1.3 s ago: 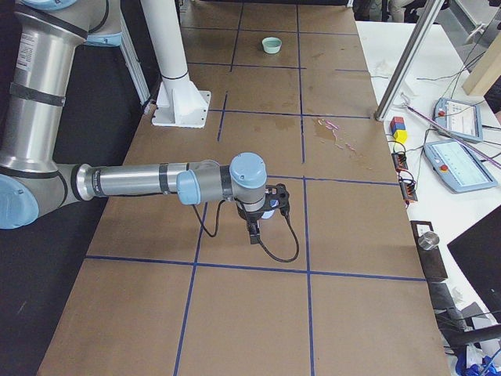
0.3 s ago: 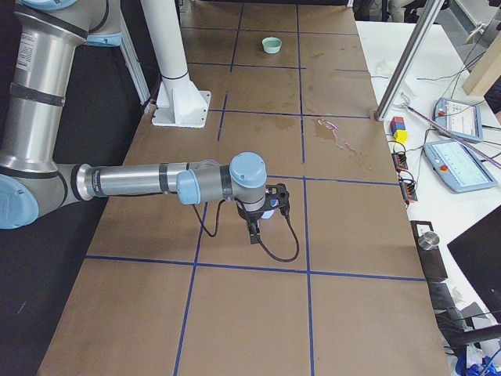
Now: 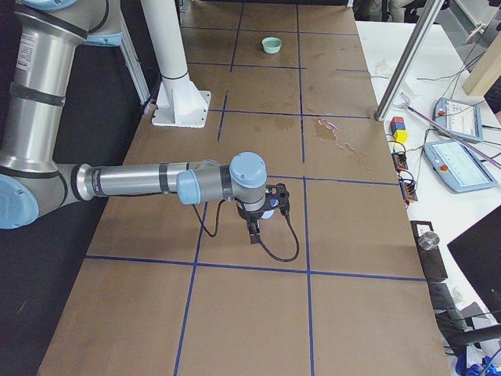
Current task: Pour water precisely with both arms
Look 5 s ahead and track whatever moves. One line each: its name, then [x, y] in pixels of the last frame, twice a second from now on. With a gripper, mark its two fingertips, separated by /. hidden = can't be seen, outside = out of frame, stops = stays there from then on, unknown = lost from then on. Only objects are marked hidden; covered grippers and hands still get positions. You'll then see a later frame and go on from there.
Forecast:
pale green bowl: [272, 45] [272, 45] [272, 45] [272, 45] [272, 45] [272, 45] [272, 45] [272, 45] [274, 46] [278, 51] [278, 63]
robot's left gripper: outside outside outside outside/[270, 1] [275, 15]/[273, 21] [275, 28]/[273, 34] [273, 35]/[272, 39] [273, 38]/[273, 40] [274, 39]/[274, 39] [281, 42]/[281, 42] [279, 56]/[279, 56]

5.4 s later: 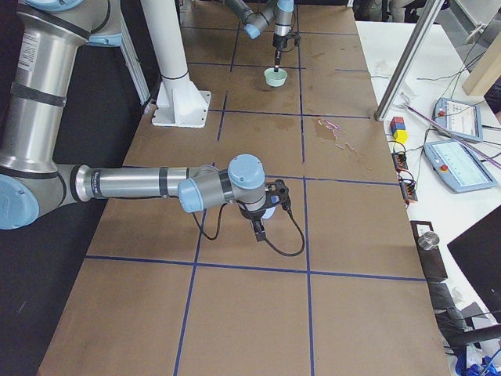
pale green bowl: [276, 77] [273, 90] [270, 103] [270, 109] stops
robot's left gripper: [276, 70]/[276, 70] [271, 85]/[270, 85] [269, 98]/[269, 98] [271, 102]/[271, 102] [272, 103]/[272, 103] [272, 102]/[272, 102] [273, 96]/[272, 102] [273, 84]/[272, 90] [269, 70]/[268, 75] [269, 65]/[268, 70] [270, 65]/[270, 70]
robot's right gripper: [253, 211]/[260, 236] [253, 211]/[260, 236] [253, 210]/[260, 235] [252, 205]/[259, 230] [252, 203]/[260, 227] [254, 200]/[264, 224] [256, 197]/[265, 220] [258, 191]/[266, 215] [251, 188]/[258, 210] [245, 188]/[251, 209] [246, 190]/[249, 210]

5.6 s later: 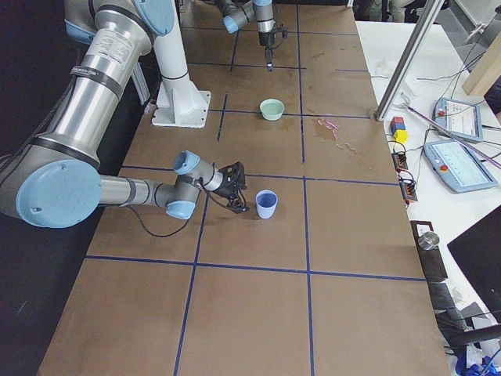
light blue cup: [266, 204] [266, 204] [266, 204] [266, 204] [266, 203] [267, 203] [267, 202] [267, 203] [267, 203] [268, 201] [272, 191]
robot's right gripper: [247, 190]/[248, 210] [254, 194]/[255, 212] [256, 195]/[257, 214] [260, 194]/[261, 213] [263, 196]/[263, 215] [263, 198]/[264, 216] [263, 196]/[265, 213] [264, 197]/[265, 214] [266, 199]/[267, 217] [268, 199]/[269, 216] [269, 197]/[271, 214]

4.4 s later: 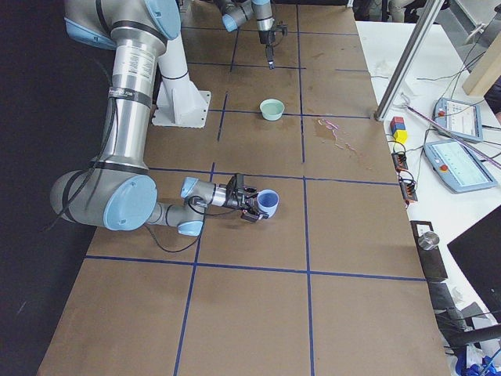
light blue cup: [267, 204] [271, 194] [275, 184] [279, 173] [285, 150] [284, 130] [282, 116] [283, 108] [281, 105] [279, 103] [276, 101]
robot's right gripper: [267, 199]/[269, 217] [269, 198]/[270, 215] [272, 195]/[274, 209] [281, 171]/[285, 184] [286, 147]/[291, 158] [287, 128]/[292, 136] [282, 115]/[287, 121] [284, 109]/[288, 110] [283, 109]/[287, 105] [279, 108]/[283, 100] [277, 109]/[281, 96]

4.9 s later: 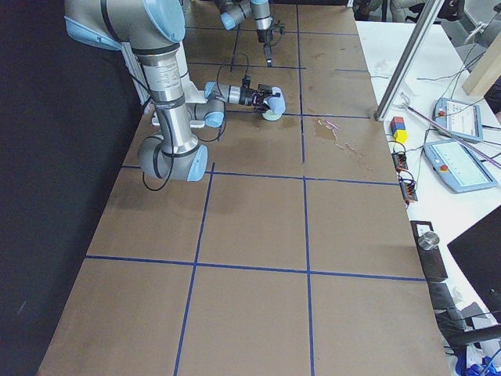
light blue cup: [276, 101] [276, 99] [276, 97] [276, 95] [278, 93] [277, 96] [274, 112] [268, 147] [264, 173] [260, 199] [260, 204]
robot's right gripper: [277, 108]/[281, 97] [277, 108]/[281, 93] [278, 107]/[281, 92] [279, 104]/[282, 89] [279, 100]/[283, 88] [279, 96]/[282, 93] [277, 110]/[280, 116] [271, 146]/[274, 157] [265, 180]/[266, 196] [264, 196]/[265, 212] [264, 200]/[265, 216]

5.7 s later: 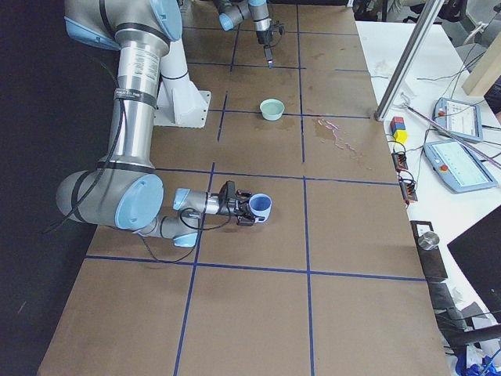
robot's left gripper: [270, 61]/[271, 67] [270, 61]/[271, 67] [270, 61]/[271, 66] [270, 61]/[270, 66] [269, 62]/[269, 68] [265, 70]/[265, 75] [267, 81]/[269, 87] [267, 83]/[271, 92] [271, 97]/[275, 104] [269, 101]/[272, 105] [269, 102]/[269, 103]
robot's right gripper: [263, 203]/[265, 219] [262, 202]/[264, 220] [261, 200]/[264, 219] [261, 194]/[263, 214] [259, 190]/[263, 210] [268, 194]/[272, 214] [282, 202]/[287, 225] [292, 208]/[300, 233] [290, 210]/[298, 237] [290, 206]/[297, 233] [290, 205]/[298, 233]

